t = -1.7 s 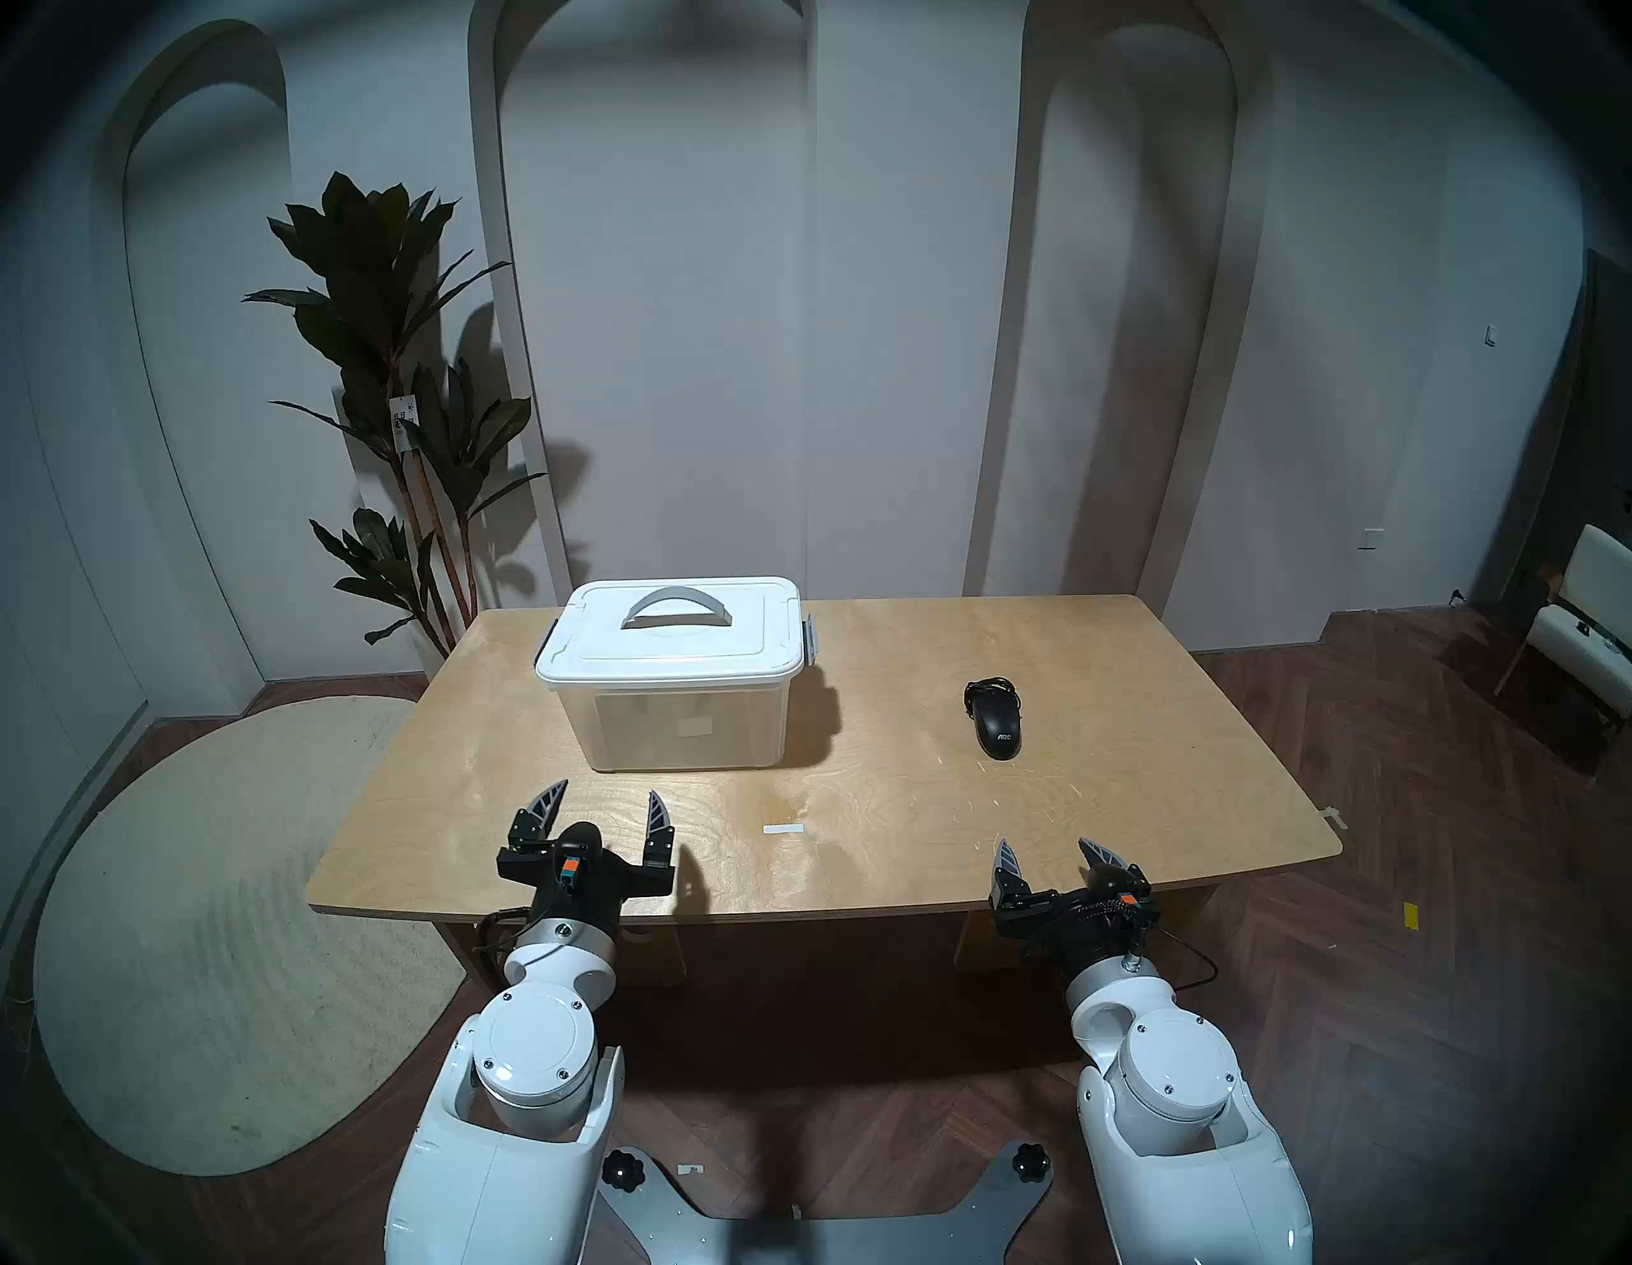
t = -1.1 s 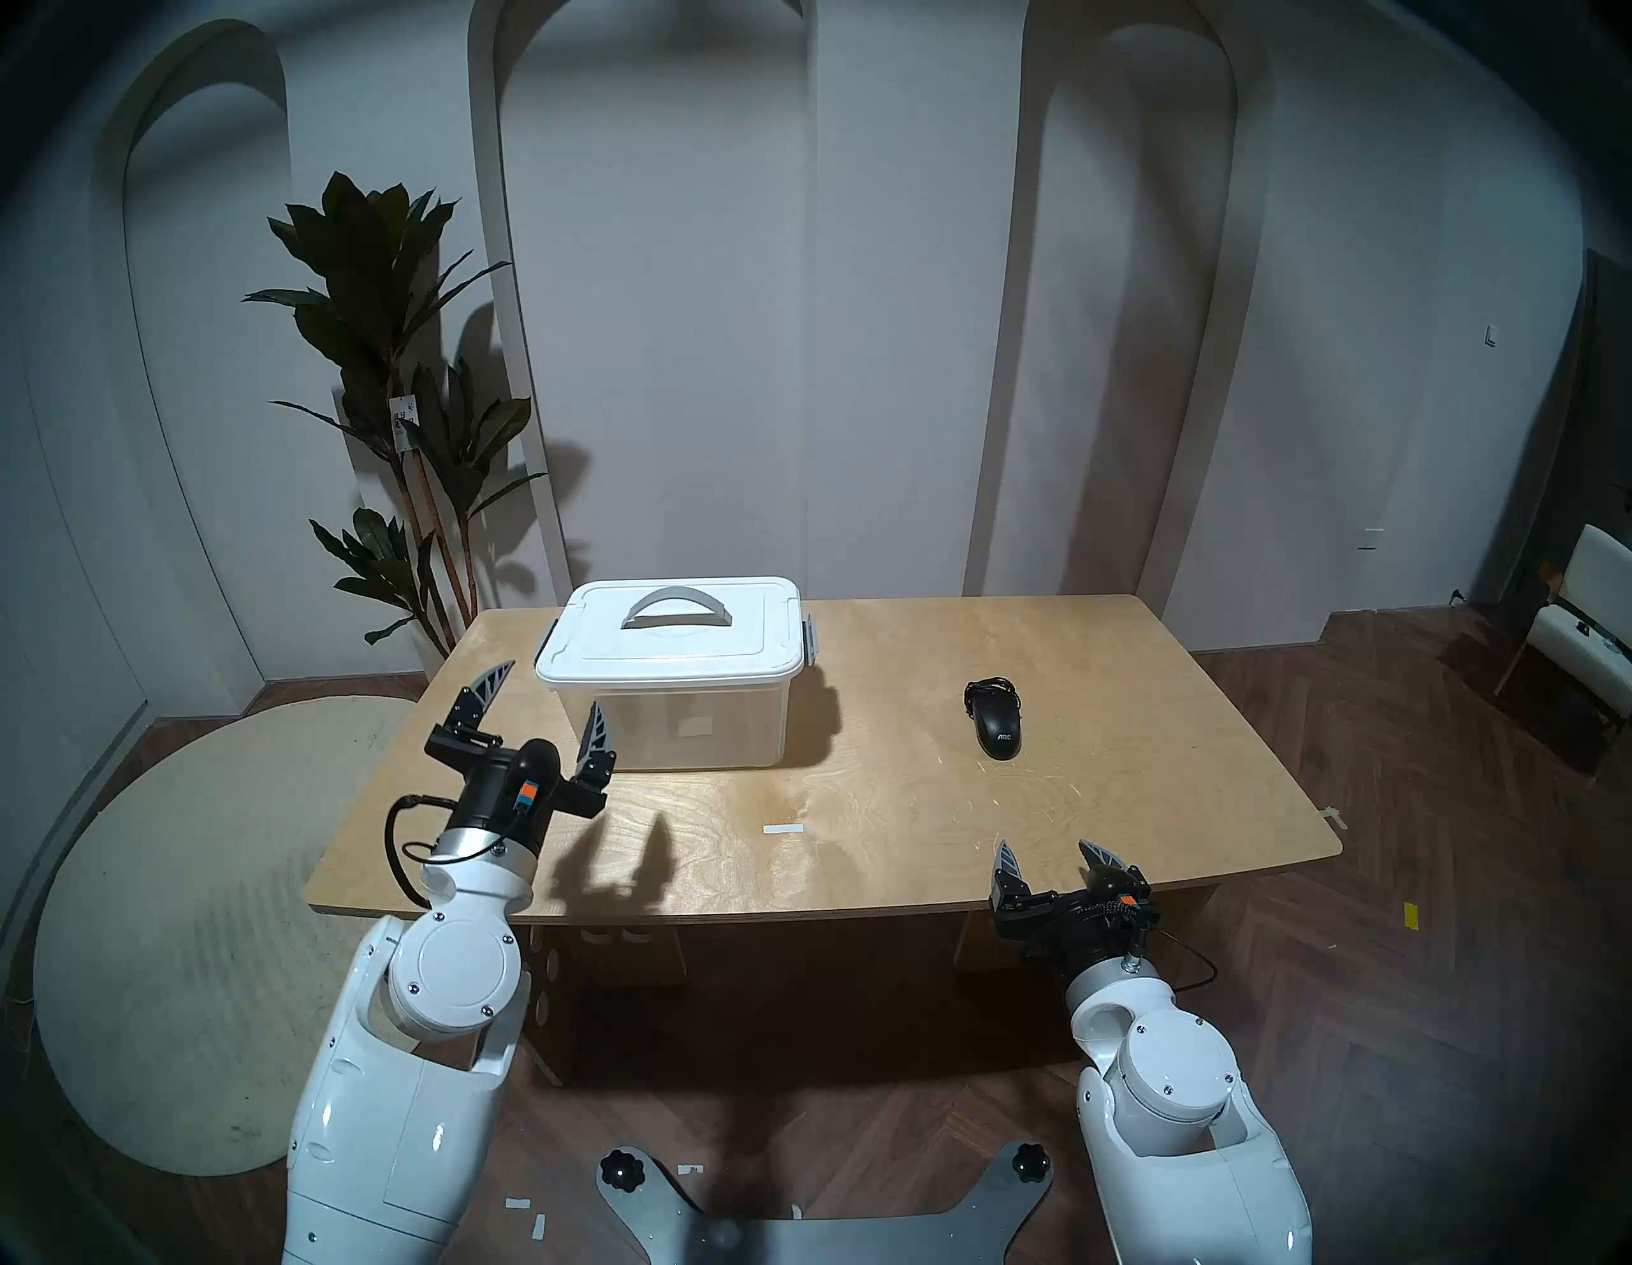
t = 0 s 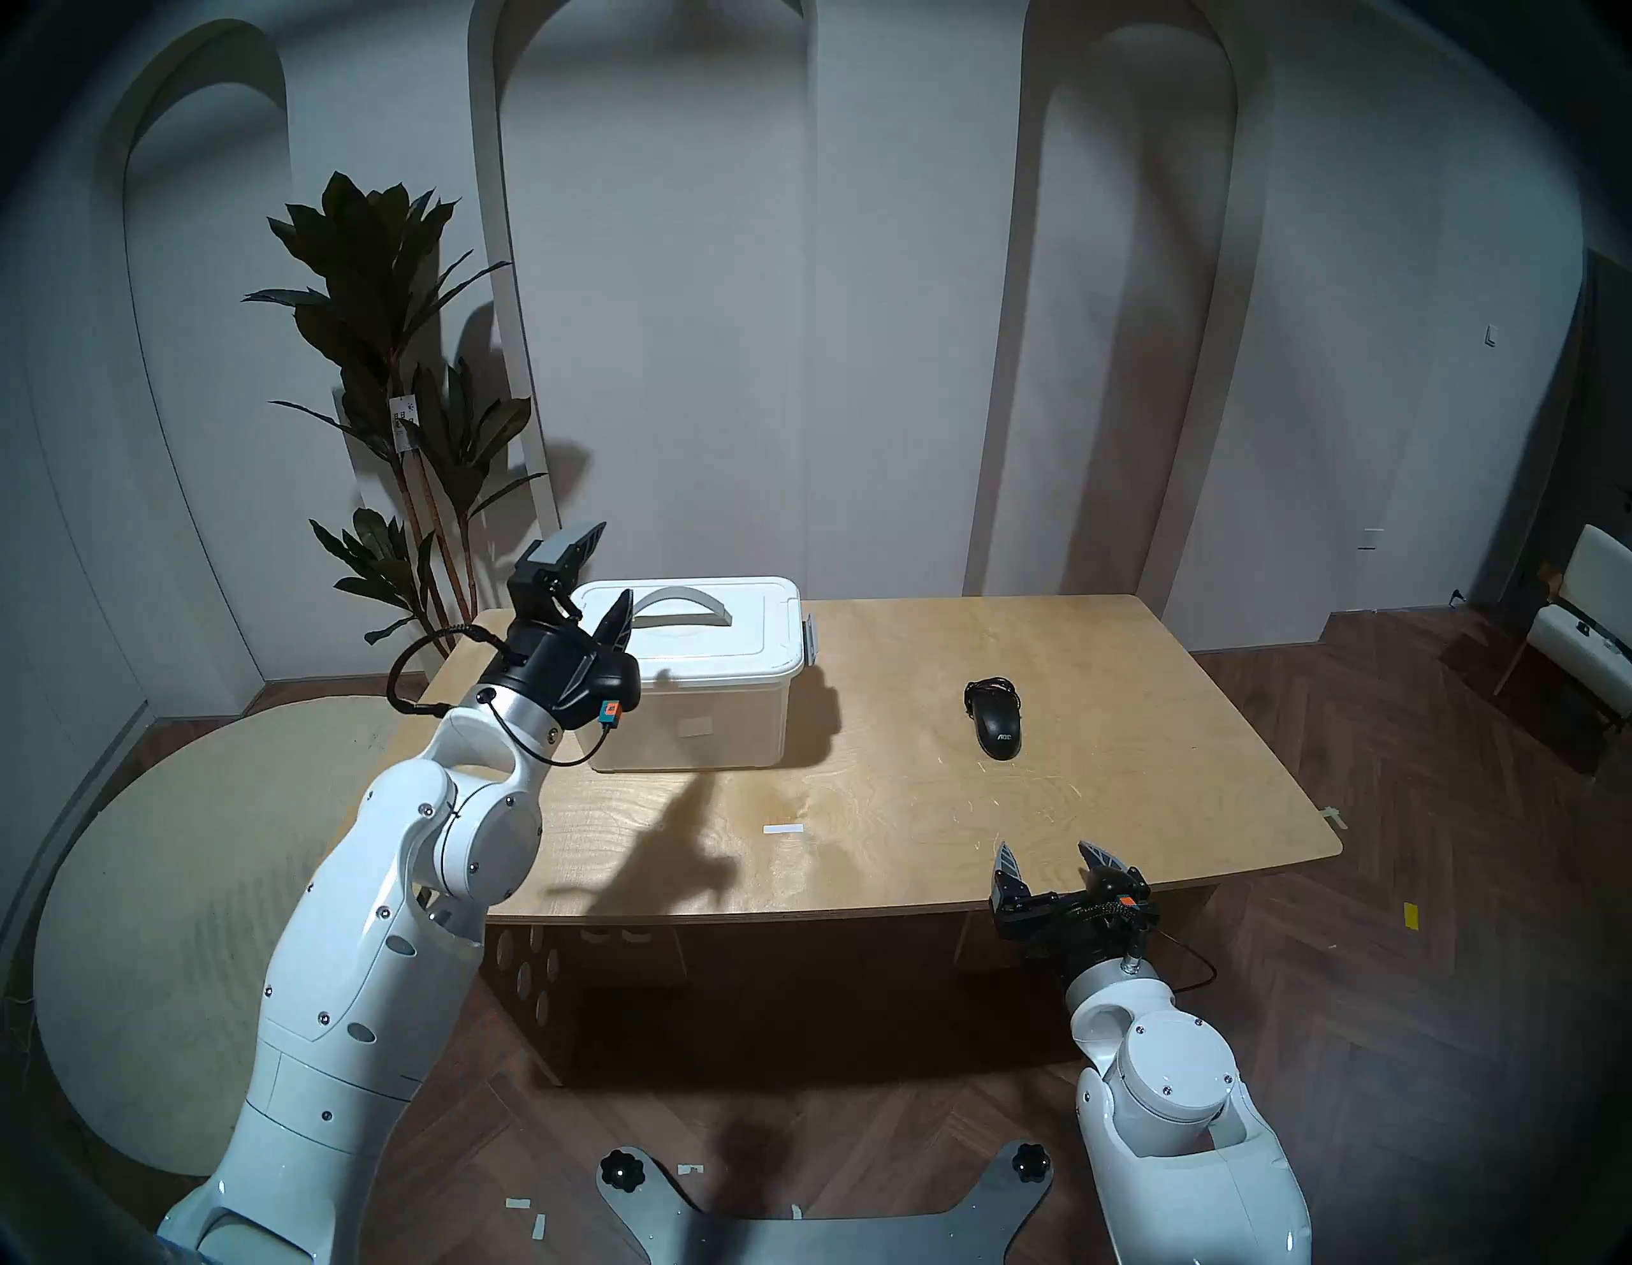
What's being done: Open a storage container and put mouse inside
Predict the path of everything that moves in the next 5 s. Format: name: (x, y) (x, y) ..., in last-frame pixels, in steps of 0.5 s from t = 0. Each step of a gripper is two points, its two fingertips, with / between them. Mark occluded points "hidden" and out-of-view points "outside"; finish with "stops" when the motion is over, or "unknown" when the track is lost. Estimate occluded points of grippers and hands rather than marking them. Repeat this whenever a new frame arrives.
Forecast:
white lid with gray handle: (673, 630) (673, 630) (673, 630) (680, 625) (686, 619) (686, 604) (681, 582) (642, 544) (502, 518) (380, 591) (406, 723)
clear plastic storage container: (678, 686) (678, 686) (678, 686) (685, 680) (691, 673) (694, 667) stops
left gripper: (604, 523)/(630, 589) (639, 539)/(653, 606) (673, 556)/(676, 622) (681, 543)/(680, 614) (688, 530)/(684, 605) (689, 526)/(685, 589) (686, 527)/(684, 567) (648, 504)/(647, 530) (508, 480)/(509, 505) (384, 555)/(389, 578) (406, 689)/(411, 711)
right gripper: (1002, 842)/(1081, 842) (1001, 829)/(1080, 829) (1000, 816)/(1079, 816) stops

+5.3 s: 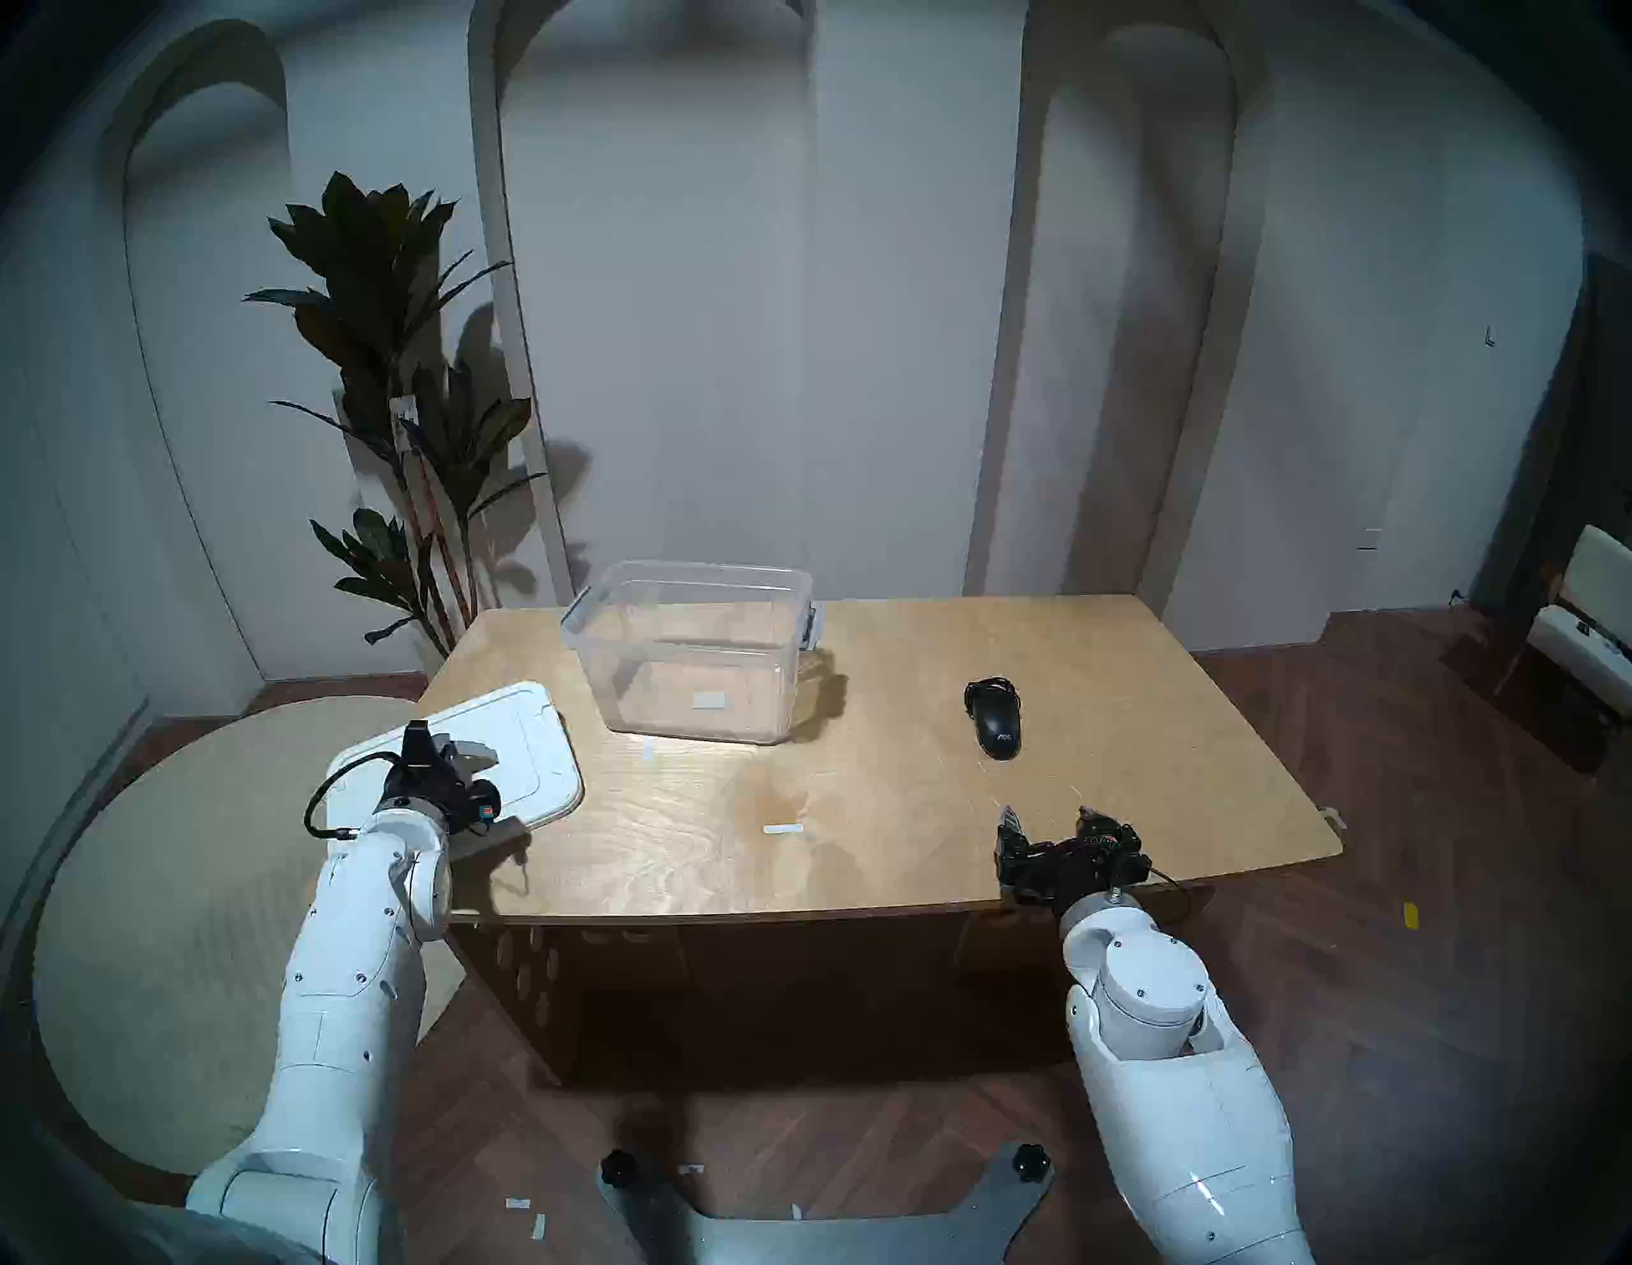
white lid with gray handle: (454, 773) (479, 745) (477, 760) (484, 769) (492, 777) (483, 790) (464, 805) (459, 821) (464, 819) (441, 821) (471, 802)
left gripper: (446, 742)/(451, 763) (474, 714)/(477, 737) (482, 694)/(490, 752) (481, 685)/(487, 752) (480, 677)/(485, 752) (475, 682)/(477, 759) (467, 696)/(464, 769) (477, 722)/(474, 793) (513, 707)/(510, 780) (492, 707)/(490, 783) (515, 694)/(515, 766)

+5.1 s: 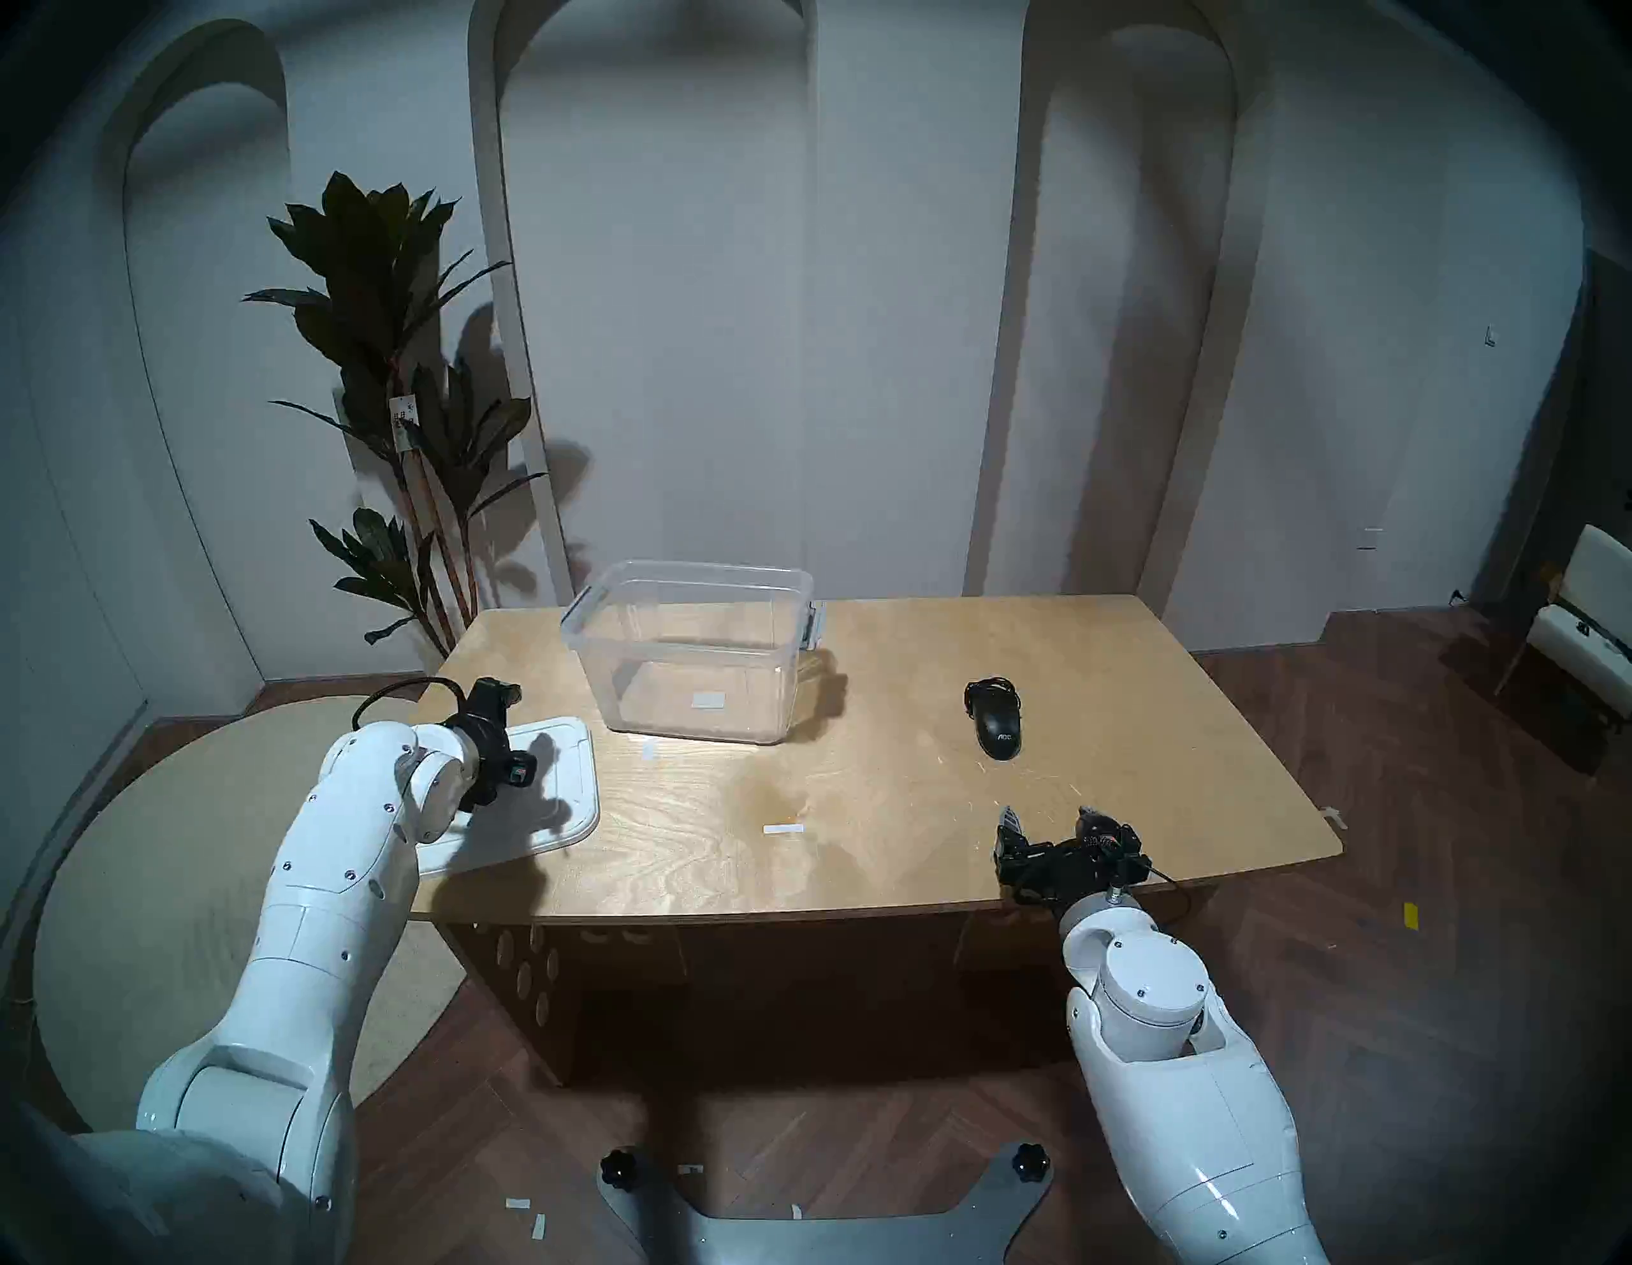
left gripper: (520, 691)/(520, 763) (514, 684)/(516, 756) (509, 677)/(511, 749) (501, 685)/(502, 756) (496, 688)/(497, 759) (500, 658)/(510, 729) (518, 686)/(518, 760) (507, 704)/(497, 775) (495, 691)/(476, 759) (482, 678)/(456, 743) (456, 655)/(479, 687)

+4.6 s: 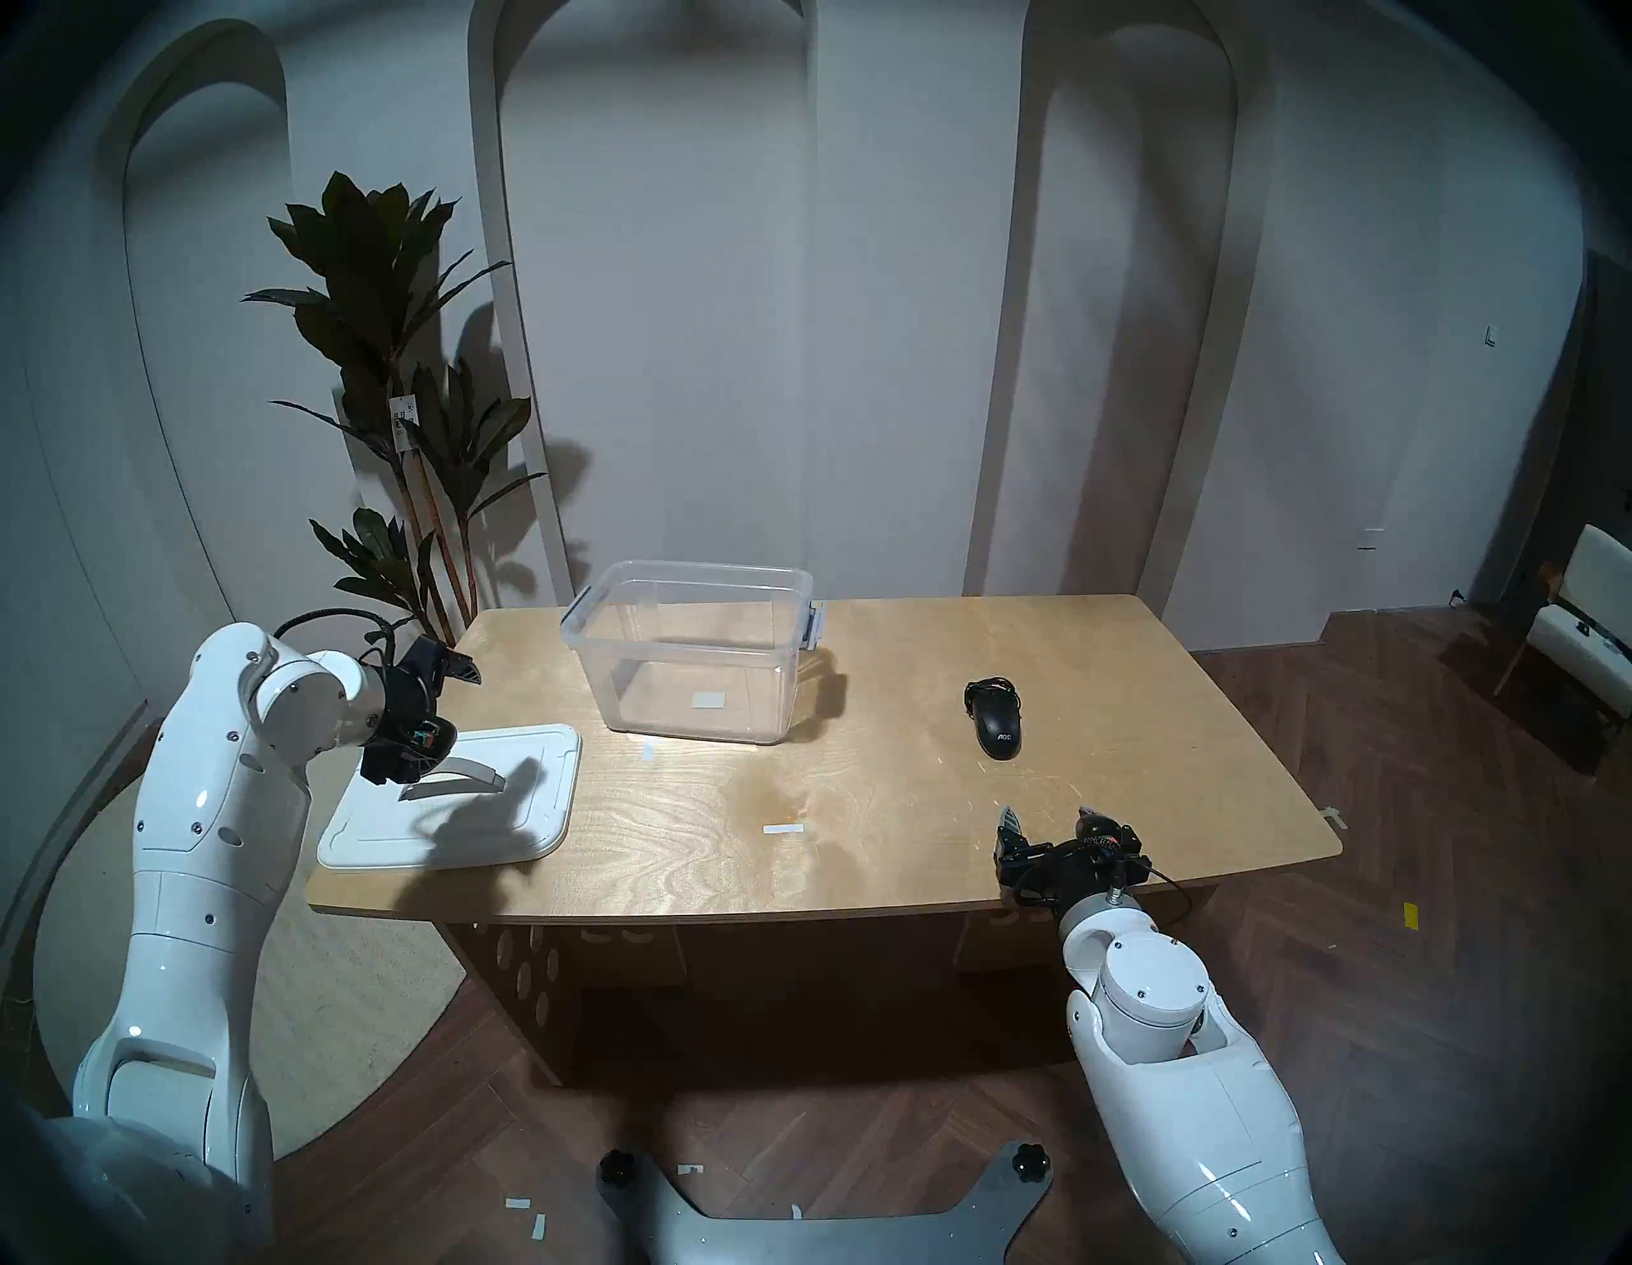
black computer mouse: (995, 717) (995, 717) (995, 717) (995, 717) (995, 717) (995, 717) (995, 717) (995, 717) (995, 717) (992, 668) (990, 619)
left gripper: (479, 676)/(451, 740) (450, 650)/(485, 674) (438, 628)/(495, 645) (432, 606)/(498, 625) (425, 583)/(502, 606) stops
right gripper: (1007, 806)/(1084, 808) (1007, 806)/(1084, 808) (1009, 798)/(1085, 800) (1012, 789)/(1087, 790) (1014, 780)/(1089, 780) (999, 765)/(1071, 757) (979, 750)/(1048, 732) (961, 745)/(1030, 724) (969, 727)/(1015, 717) (969, 681)/(1013, 670) (969, 634)/(1010, 624)

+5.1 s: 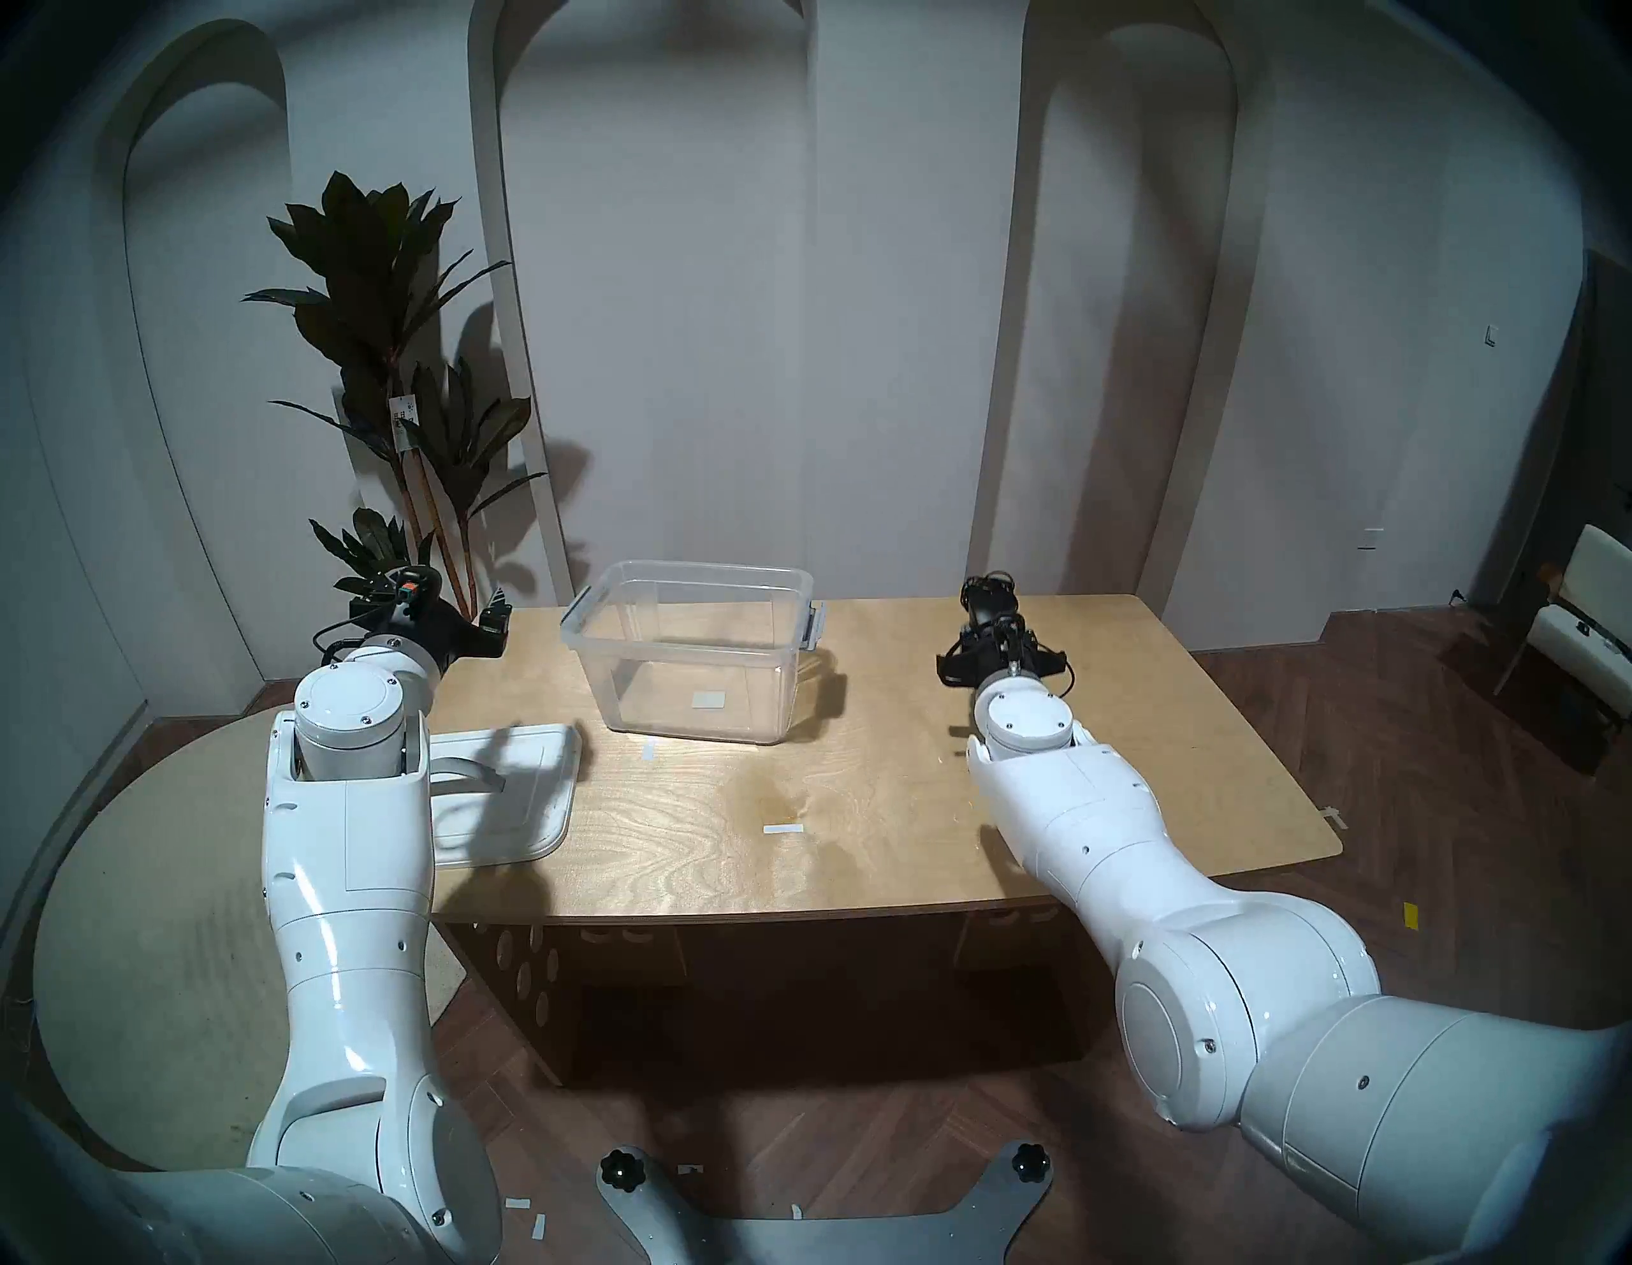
black computer mouse: (989, 610) (904, 547) (819, 484) (758, 493) (734, 609) (674, 688) (660, 701) stops
right gripper: (969, 625)/(1010, 615) (885, 566)/(925, 552) (800, 507)/(839, 489) (739, 500)/(776, 480) (712, 570)/(746, 550) (723, 521)/(760, 500) (778, 527)/(830, 485) (821, 531)/(882, 495) (859, 529)/(927, 508) (884, 539)/(957, 525) (888, 566)/(966, 551)

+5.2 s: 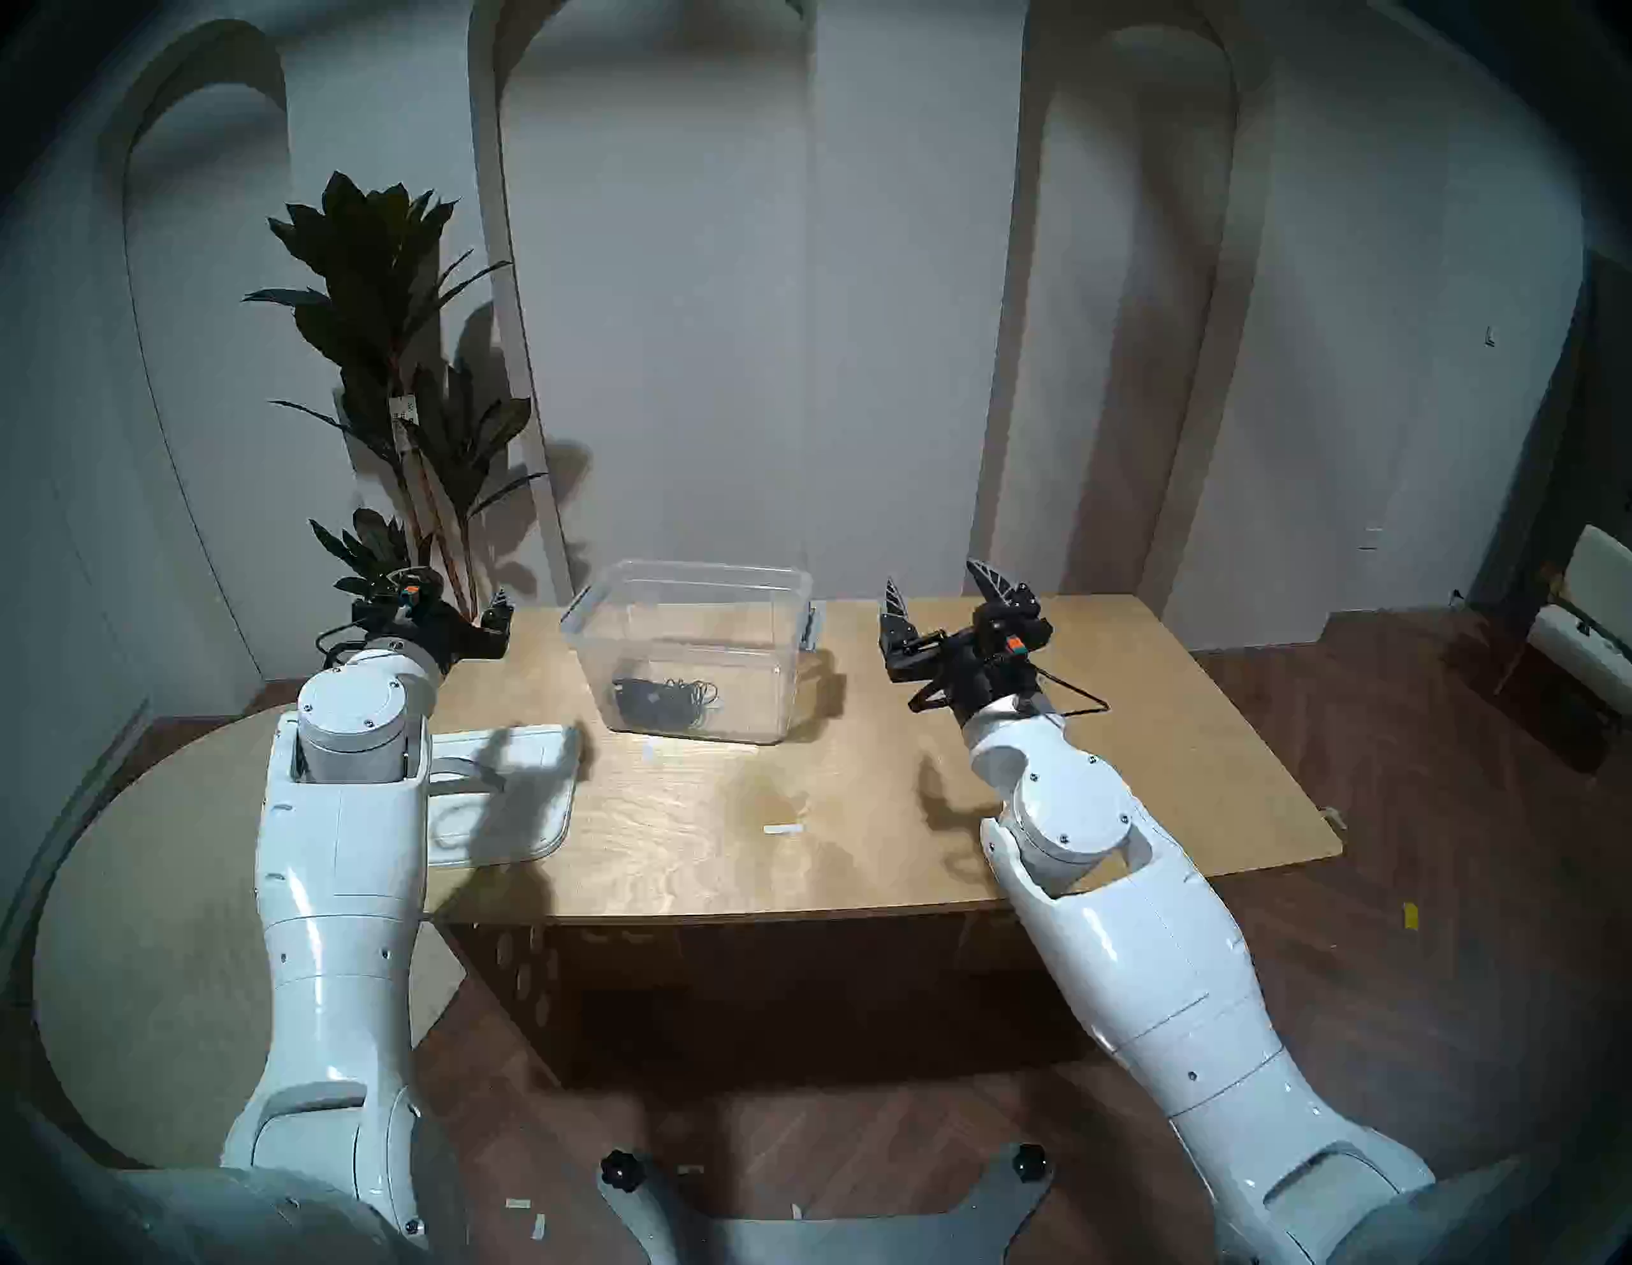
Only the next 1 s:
right gripper: (890, 576)/(969, 561) (910, 592)/(995, 571) (921, 602)/(1005, 587)

